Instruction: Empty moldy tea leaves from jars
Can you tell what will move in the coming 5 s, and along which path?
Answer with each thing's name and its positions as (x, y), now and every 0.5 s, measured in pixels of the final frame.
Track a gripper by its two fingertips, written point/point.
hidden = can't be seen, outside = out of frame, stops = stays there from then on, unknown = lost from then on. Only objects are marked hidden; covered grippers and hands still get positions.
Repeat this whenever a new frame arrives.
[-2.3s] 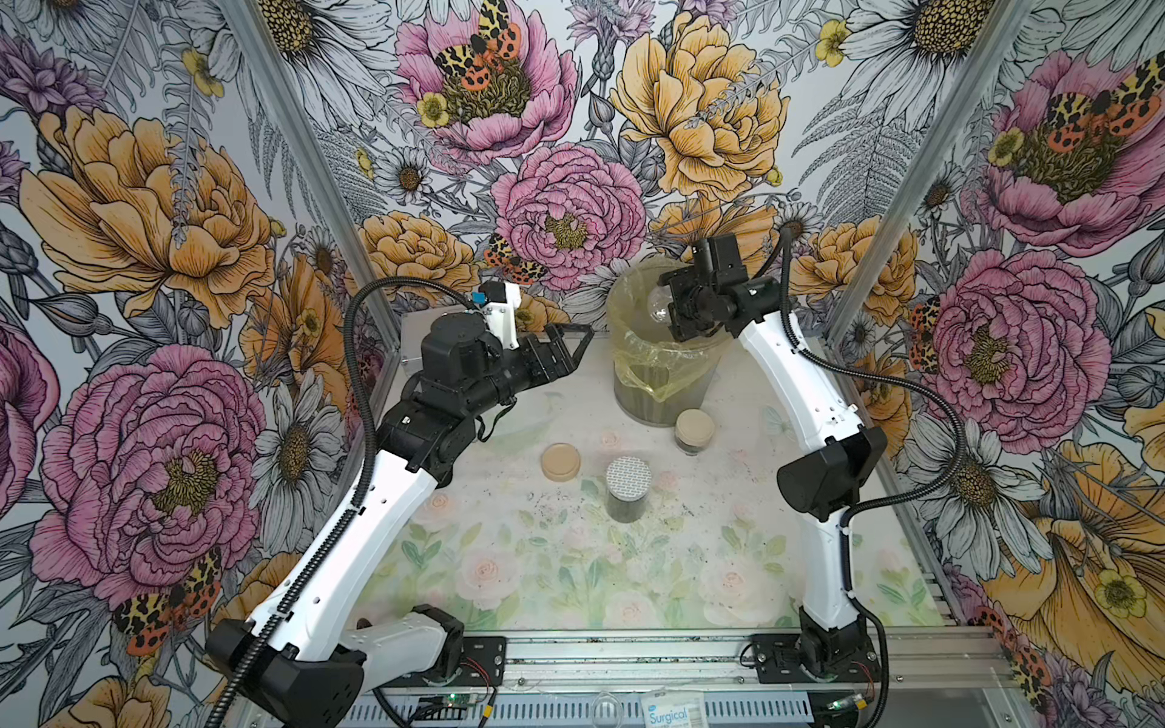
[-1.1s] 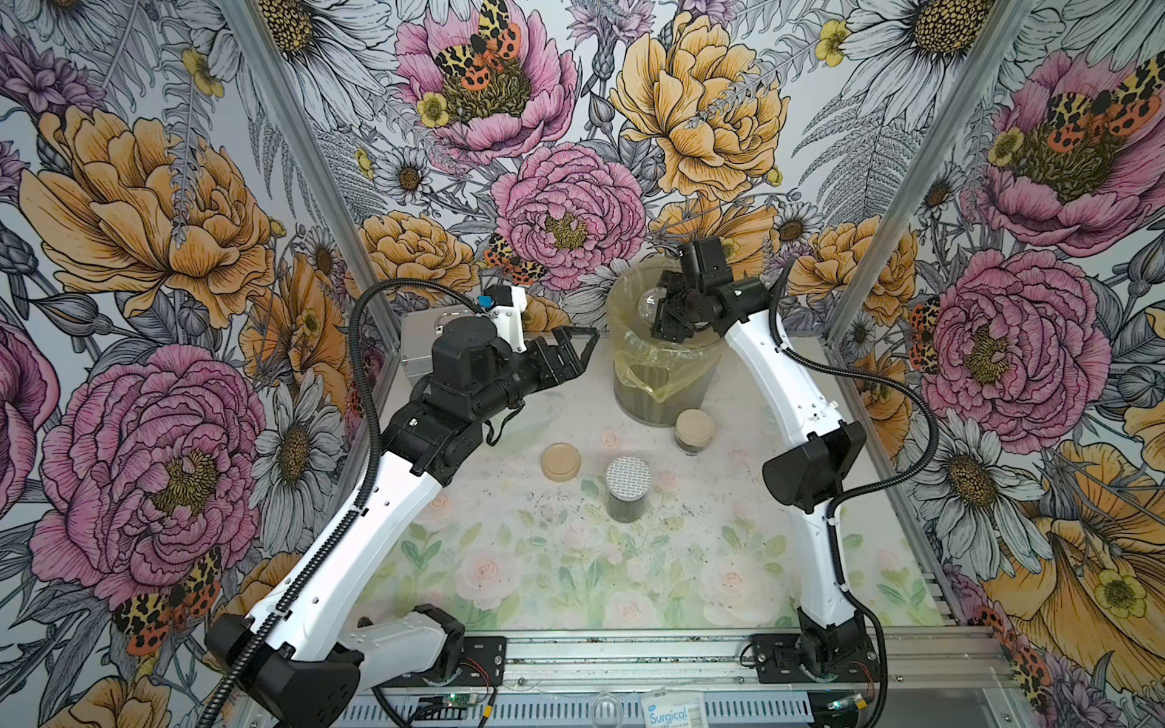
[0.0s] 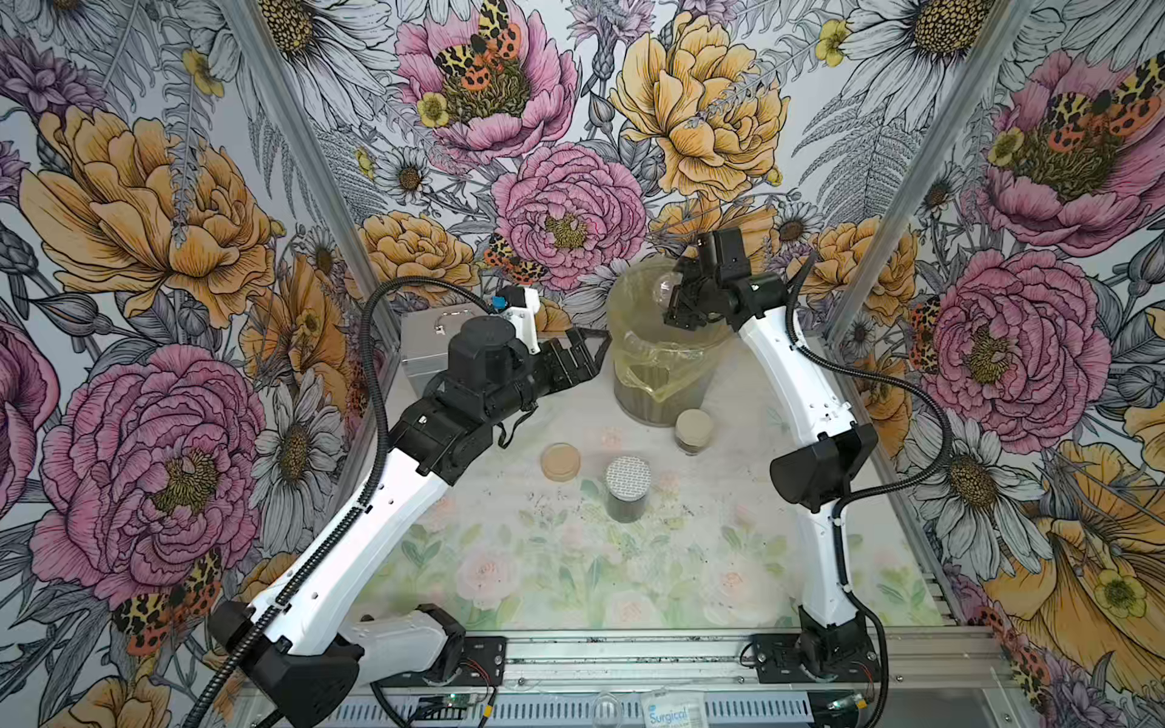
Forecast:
small clear glass jar: (672, 291) (678, 282) (689, 285) (687, 305) (672, 321) (671, 318) (684, 305) (697, 301) (704, 299) (714, 300) (710, 308)
robot's left gripper: (569, 353)/(610, 337) (574, 352)/(617, 336) (573, 352)/(616, 336) (568, 354)/(610, 337) (558, 360)/(597, 342) (541, 361)/(577, 342) (551, 365)/(587, 351) (580, 377)/(616, 372) (574, 375)/(609, 367) stops
robot's right gripper: (678, 273)/(668, 311) (681, 246)/(668, 286) (685, 272)/(690, 310) (681, 301)/(717, 310) (683, 335)/(697, 298) (675, 309)/(667, 271) (706, 314)/(684, 282) (716, 330)/(689, 301) (728, 315)/(701, 284) (737, 327)/(709, 296) (736, 339)/(708, 309)

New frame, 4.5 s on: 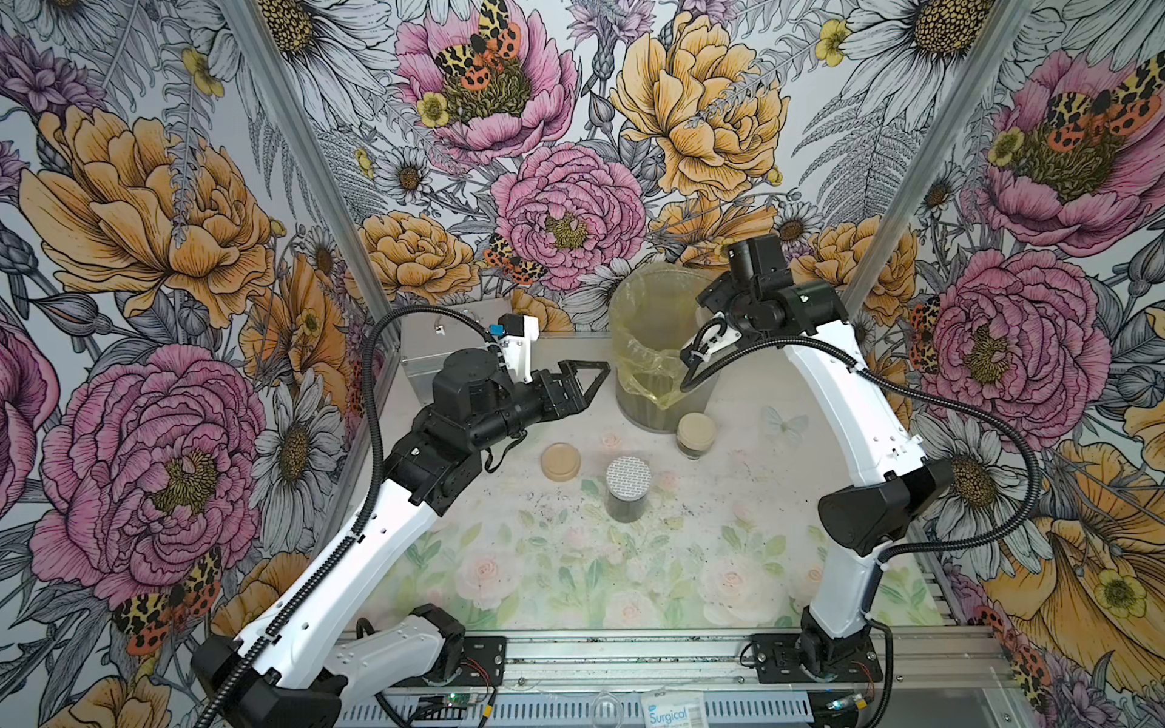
small clear glass jar: (714, 300) (710, 308) (703, 280) (665, 285) (627, 333) (596, 347) (584, 344) (573, 353) (556, 351) (535, 345) (533, 399)
robot's left gripper: (573, 377)/(607, 368) (571, 376)/(605, 366) (556, 370)/(589, 357) (527, 339)/(560, 316) (534, 341)/(559, 317) (553, 349)/(570, 322) (561, 357)/(569, 345) (558, 367)/(561, 363) (548, 368)/(552, 365) (512, 353)/(515, 351) (512, 398)/(515, 397)
robot's right gripper: (737, 327)/(709, 296) (736, 339)/(708, 309) (710, 312)/(692, 274) (662, 290)/(692, 250) (610, 359)/(634, 326) (580, 372)/(596, 330) (565, 370)/(579, 328) (560, 384)/(571, 339) (564, 400)/(584, 347) (618, 358)/(660, 320) (655, 363)/(699, 346)

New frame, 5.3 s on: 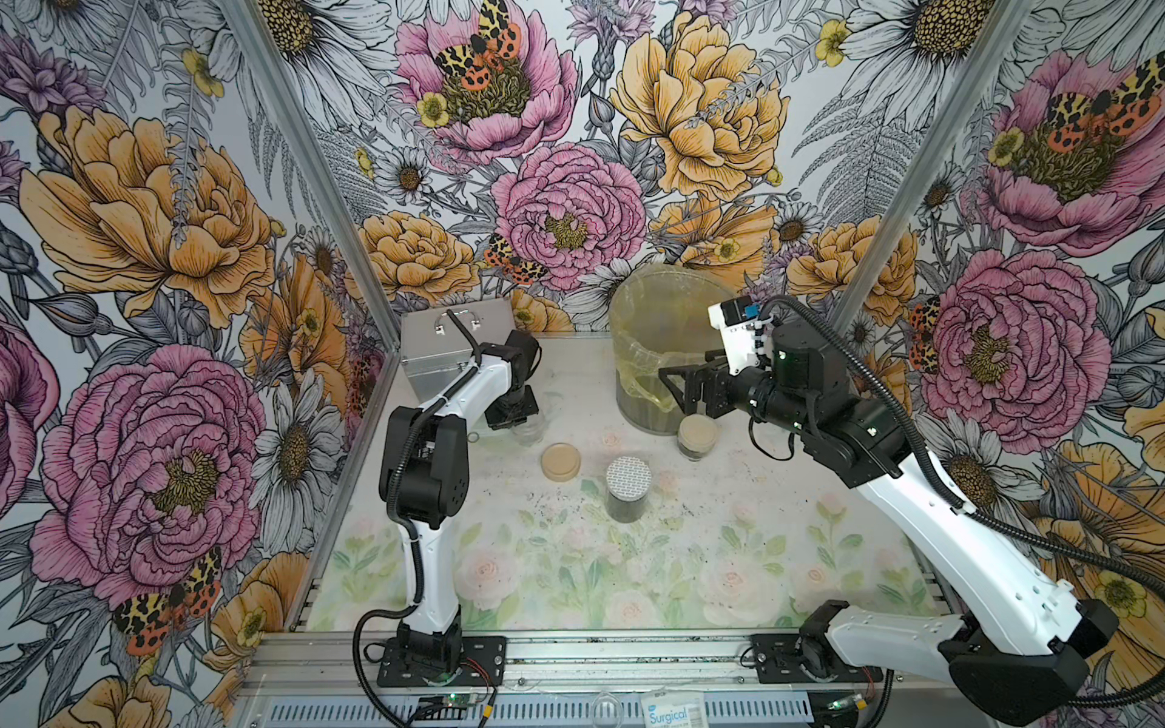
tall glass jar with tea leaves: (628, 491) (628, 491) (628, 491) (628, 491) (628, 491) (628, 491) (628, 491) (628, 483) (627, 450) (629, 443) (632, 437)
robot's left gripper: (510, 425)/(513, 424) (501, 431)/(524, 424) (498, 390)/(535, 377) (610, 398)/(659, 422) (614, 465)/(657, 494) (605, 468)/(648, 495) (605, 470)/(648, 495) (611, 476)/(645, 498) (591, 425)/(631, 432) stops
robot's right gripper: (661, 372)/(705, 357) (666, 372)/(709, 359) (676, 368)/(717, 368) (703, 393)/(740, 403) (717, 413)/(751, 425) (714, 415)/(748, 426) (713, 415)/(747, 427) (711, 415)/(745, 427) (691, 413)/(721, 402) (639, 460)/(654, 413) (618, 464)/(628, 416)

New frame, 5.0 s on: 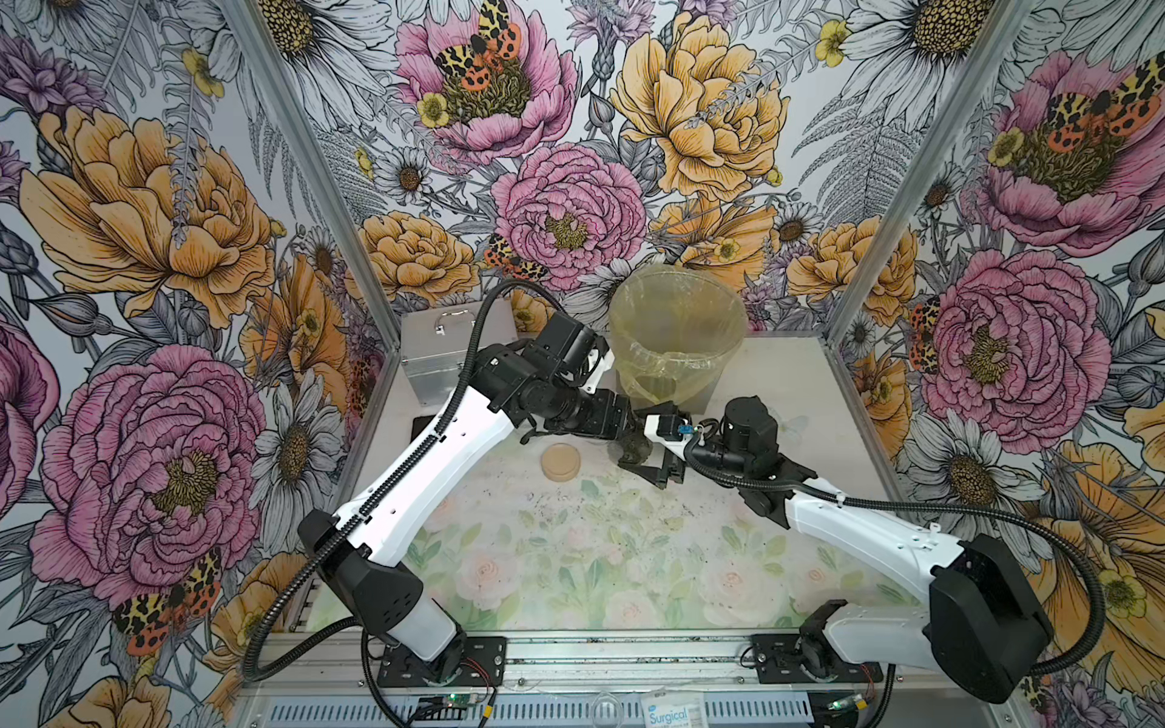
robot's left gripper: (593, 426)/(635, 431) (593, 426)/(635, 431) (592, 421)/(634, 426) (588, 413)/(638, 420) (584, 401)/(636, 410) (587, 382)/(631, 412) (607, 389)/(641, 424) (605, 397)/(635, 425) (605, 403)/(635, 429) (597, 405)/(640, 417) (590, 409)/(632, 386)
robot's right gripper: (618, 464)/(628, 416) (604, 459)/(619, 410) (605, 451)/(617, 413) (606, 445)/(619, 407) (610, 441)/(624, 404) (613, 447)/(625, 409) (616, 457)/(626, 418) (616, 460)/(626, 421) (616, 457)/(625, 418) (616, 452)/(626, 412) (615, 434)/(630, 395)

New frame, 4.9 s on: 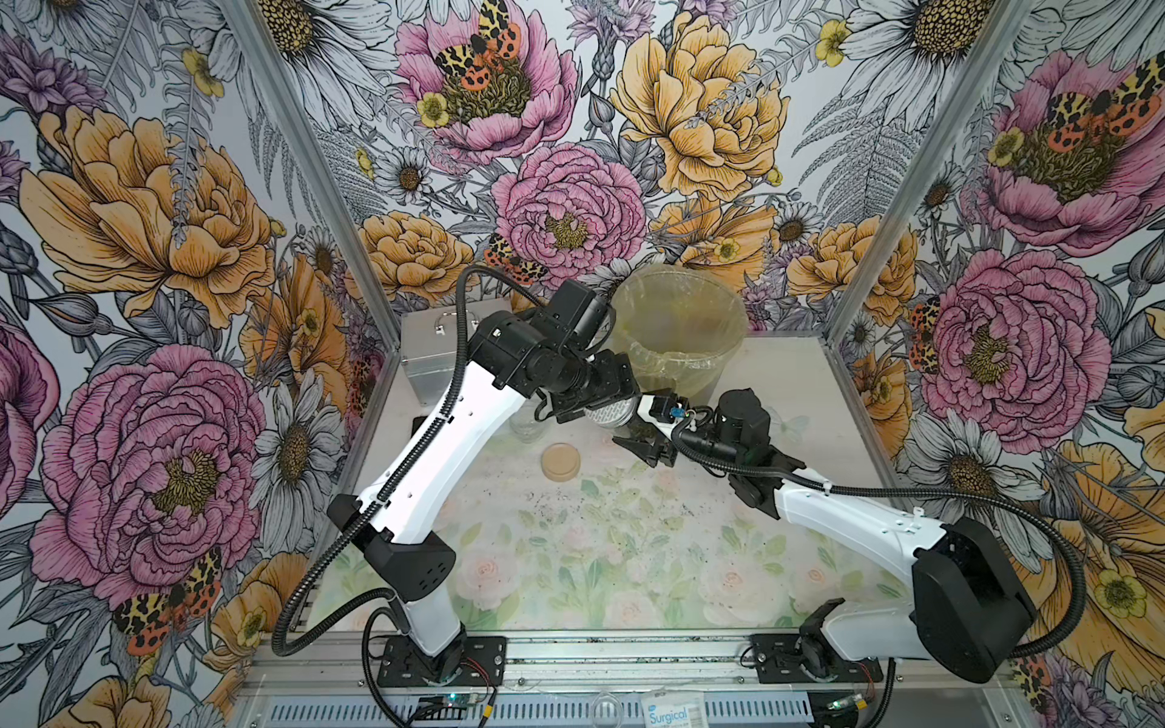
tall glass jar with tea leaves: (641, 422) (634, 416) (631, 408) (648, 394) (665, 380) (689, 368) (716, 362) (711, 361) (701, 358) (675, 371) (664, 379)
gray patterned lid: (613, 406) (603, 404) (595, 402) hidden hidden hidden (613, 513) stops
robot's left gripper: (591, 407)/(635, 390) (580, 416)/(612, 378) (576, 415)/(600, 370) (542, 380)/(567, 338) (535, 408)/(574, 391) (584, 471)/(618, 475) (593, 498)/(636, 515) (599, 480)/(639, 493) (576, 447)/(613, 447) (562, 339)/(591, 326) (618, 375)/(642, 362)
robot's right gripper: (615, 436)/(630, 397) (610, 431)/(626, 392) (609, 428)/(625, 387) (619, 429)/(635, 391) (644, 405)/(667, 367) (678, 395)/(707, 358) (690, 391)/(722, 357) (688, 390)/(720, 358) (680, 383)/(710, 353) (660, 399)/(683, 368) (653, 414)/(670, 378)

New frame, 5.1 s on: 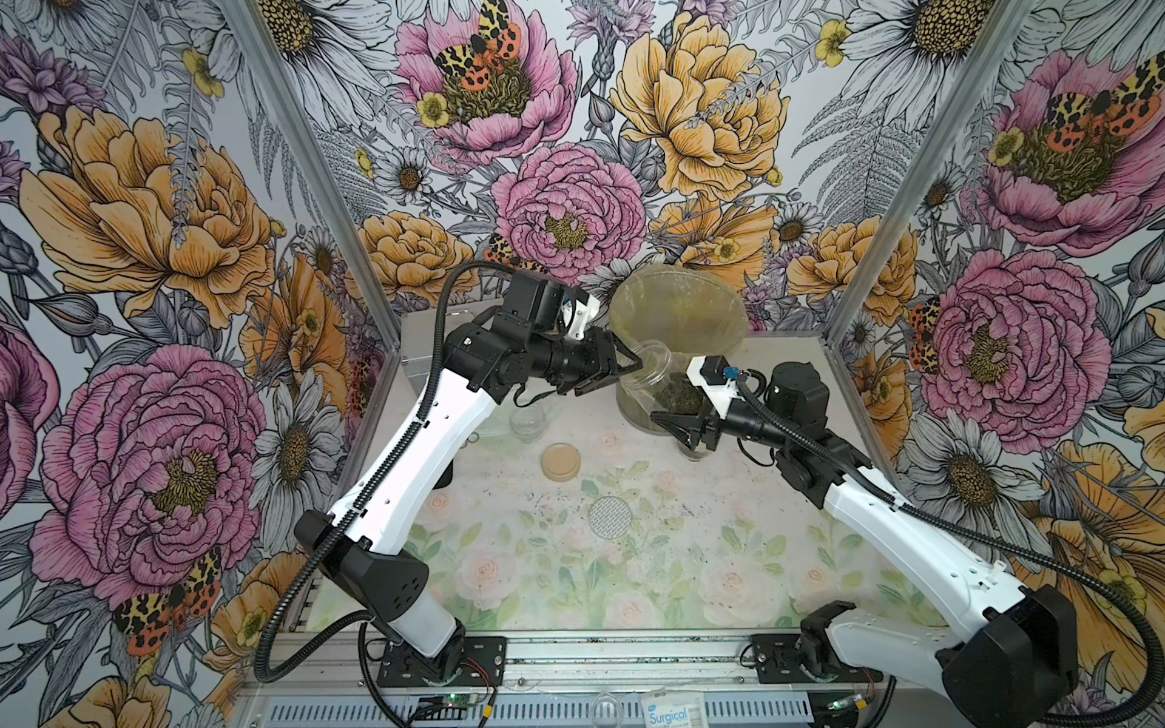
tall glass jar with tea leaves: (663, 380) (657, 382) (666, 359) (664, 351) (661, 348) (663, 348) (667, 346) (670, 347) (668, 346) (684, 301) (694, 280)
robot's left gripper: (621, 376)/(642, 365) (623, 378)/(624, 377) (625, 357)/(626, 355) (622, 348)/(623, 346) (621, 355)/(623, 353) (623, 354)/(625, 352) (627, 352)/(629, 350) (633, 352)/(635, 350) (608, 344)/(641, 317) (531, 302)/(585, 288) (525, 336)/(582, 333)
robot's right gripper: (653, 414)/(670, 378) (653, 413)/(670, 375) (658, 392)/(681, 342) (665, 387)/(689, 336) (663, 391)/(682, 339) (663, 387)/(679, 333) (664, 382)/(679, 331) (664, 375)/(679, 328) (665, 372)/(680, 327) (684, 326)/(705, 288) (684, 300)/(706, 288)

